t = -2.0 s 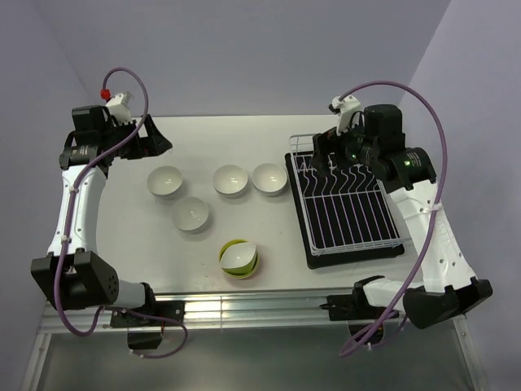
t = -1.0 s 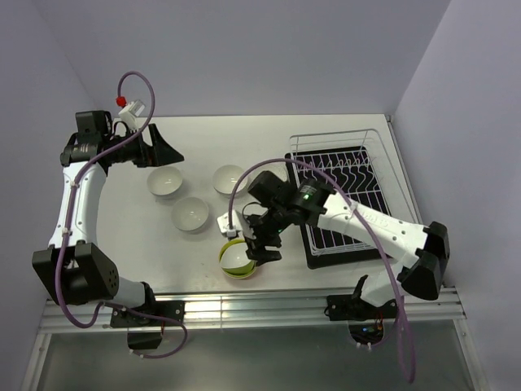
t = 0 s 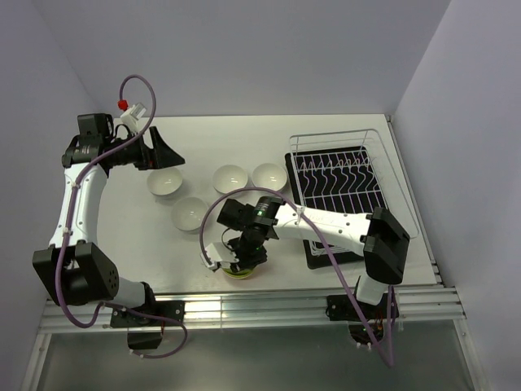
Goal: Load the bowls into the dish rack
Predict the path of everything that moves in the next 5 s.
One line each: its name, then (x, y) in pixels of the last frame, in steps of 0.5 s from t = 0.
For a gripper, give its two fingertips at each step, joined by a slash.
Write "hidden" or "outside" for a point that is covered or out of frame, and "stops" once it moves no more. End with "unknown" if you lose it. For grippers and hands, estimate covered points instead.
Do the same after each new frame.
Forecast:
square green bowl with white inside: (239, 258) (239, 251) (247, 161) (292, 131) (316, 128) (314, 130) (313, 134) stops
robot's left gripper: (168, 161)/(184, 160) (168, 161)/(184, 160) (156, 135)/(175, 137) (203, 108)/(224, 126) (285, 113)/(302, 141) (301, 120)/(318, 146) (301, 132)/(316, 151) (300, 134)/(315, 153) (303, 135)/(315, 150) (303, 136)/(314, 150) (301, 129)/(313, 144)
robot's right gripper: (251, 269)/(246, 262) (244, 264)/(244, 264) (245, 179)/(245, 179) (295, 127)/(295, 127) (325, 116)/(325, 116) (325, 122)/(325, 122) (320, 126)/(320, 126) (319, 128)/(319, 128) (318, 129)/(318, 129) (317, 131)/(314, 137) (315, 131)/(310, 149)

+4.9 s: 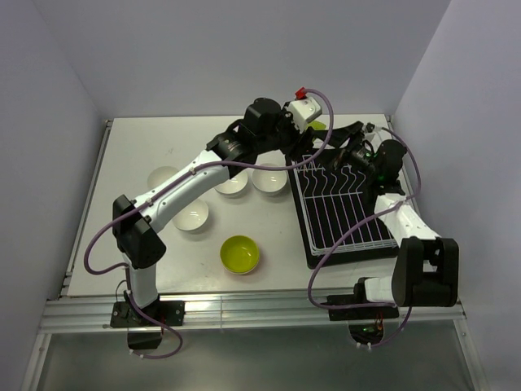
square green bowl with white inside: (312, 134) (310, 133) (317, 129) (336, 135) (318, 141) (315, 144) (312, 153) stops
robot's left gripper: (302, 130)/(313, 144) (301, 129)/(311, 143) (308, 126)/(320, 138) (326, 135)/(340, 146) (313, 137)/(326, 149) (307, 148)/(314, 163) (304, 160)/(307, 171) (306, 161)/(309, 172) stops
robot's right gripper: (315, 131)/(310, 148) (339, 126)/(337, 143) (373, 126)/(374, 143) (388, 131)/(392, 147) (375, 113)/(386, 127) (354, 125)/(368, 137) (323, 147)/(341, 155) (315, 152)/(335, 157) (313, 154)/(332, 158) (315, 155)/(328, 157) (315, 154)/(327, 156)

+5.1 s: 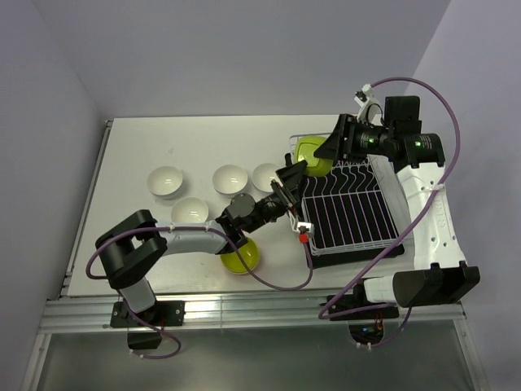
square green bowl with white inside: (313, 156) (346, 137) (366, 130) (372, 138) (373, 142) (371, 145) (369, 148) (367, 152) stops
robot's left gripper: (306, 163)/(308, 174) (302, 158)/(305, 177) (275, 116)/(298, 145) (247, 141)/(273, 160) (242, 143)/(269, 160) (242, 144)/(268, 161) (242, 144)/(269, 161) (243, 146)/(270, 162) (243, 146)/(269, 163) (242, 147)/(268, 164) (232, 151)/(257, 166)
robot's right gripper: (315, 153)/(328, 155) (339, 135)/(350, 139) (376, 130)/(389, 134) (377, 131)/(389, 138) (371, 141)/(383, 150) (372, 138)/(384, 146) (366, 143)/(379, 150) (365, 147)/(378, 155) (365, 148)/(378, 156) (359, 148)/(379, 158) (361, 151)/(383, 163)

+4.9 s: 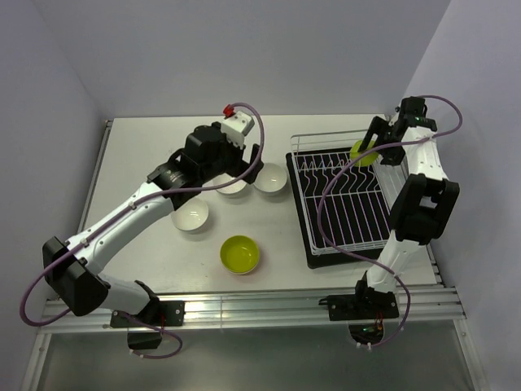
round yellow-green bowl: (240, 254) (240, 254) (240, 254) (240, 254) (240, 254) (240, 255) (238, 257) (241, 251) (245, 243) (249, 237) (250, 233)
robot's left gripper: (236, 148)/(262, 163) (212, 186)/(230, 203) (216, 223)/(224, 234) (223, 233)/(230, 243) (227, 236)/(232, 243) (228, 238)/(230, 243) (229, 241)/(229, 241) (236, 237)/(236, 237) (234, 224)/(234, 224) (239, 226)/(239, 226) (240, 223)/(240, 223)
robot's right gripper: (360, 151)/(381, 163) (370, 136)/(397, 143) (354, 146)/(382, 145) (352, 151)/(379, 150) (351, 151)/(378, 150) (350, 151)/(377, 151) (349, 152)/(376, 152) (346, 152)/(372, 152) (332, 160)/(354, 151) (295, 210)/(302, 180) (289, 222)/(290, 187)

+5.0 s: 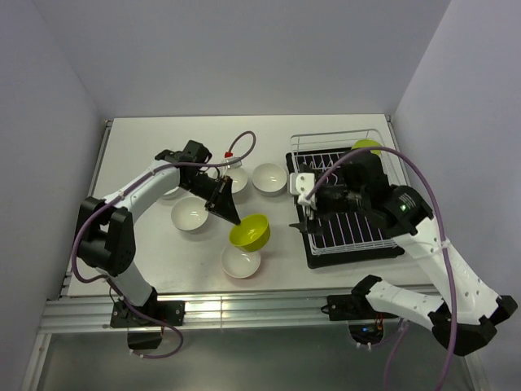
round yellow-green bowl: (250, 233) (250, 231) (250, 231) (250, 230) (249, 230) (249, 230) (251, 233) (259, 213) (302, 160) (347, 141) (344, 147)
robot's left gripper: (240, 222)/(240, 222) (241, 221)/(241, 221) (241, 222)/(241, 222) (241, 222)/(241, 222) (241, 222)/(241, 222) (241, 222)/(241, 222) (235, 219)/(238, 213) (214, 170)/(227, 171) (182, 120)/(206, 132) (187, 132)/(211, 141) (190, 138)/(213, 143)
robot's right gripper: (289, 224)/(290, 188) (277, 244)/(268, 210) (267, 249)/(255, 219) (263, 247)/(250, 219) (261, 243)/(250, 219) (259, 239)/(251, 221) (261, 243)/(253, 224) (268, 220)/(269, 197) (305, 163)/(319, 153) (343, 141)/(358, 144) (341, 143)/(355, 149)

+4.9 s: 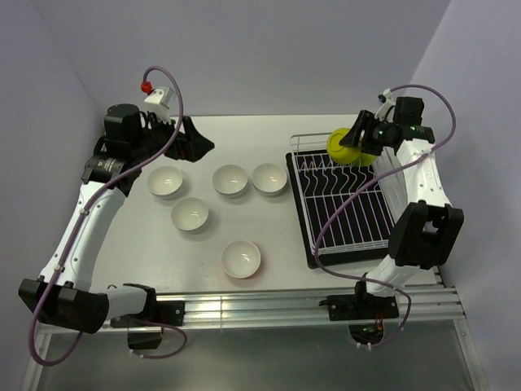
robot's left gripper: (190, 137)/(213, 143) (191, 139)/(214, 144) (193, 141)/(215, 145) (193, 142)/(216, 145) (193, 143)/(216, 146) (194, 143)/(216, 146) (194, 144)/(216, 147) (194, 146)/(216, 148) (195, 167)/(216, 176) (216, 204)/(229, 217) (223, 230)/(232, 241)
robot's right gripper: (341, 143)/(355, 148) (341, 145)/(355, 151) (340, 146)/(354, 154) (339, 147)/(352, 155) (339, 147)/(352, 156) (334, 149)/(351, 160) (337, 154)/(352, 162) (340, 157)/(355, 166) (342, 155)/(362, 166) (349, 148)/(369, 156) (339, 148)/(357, 148)

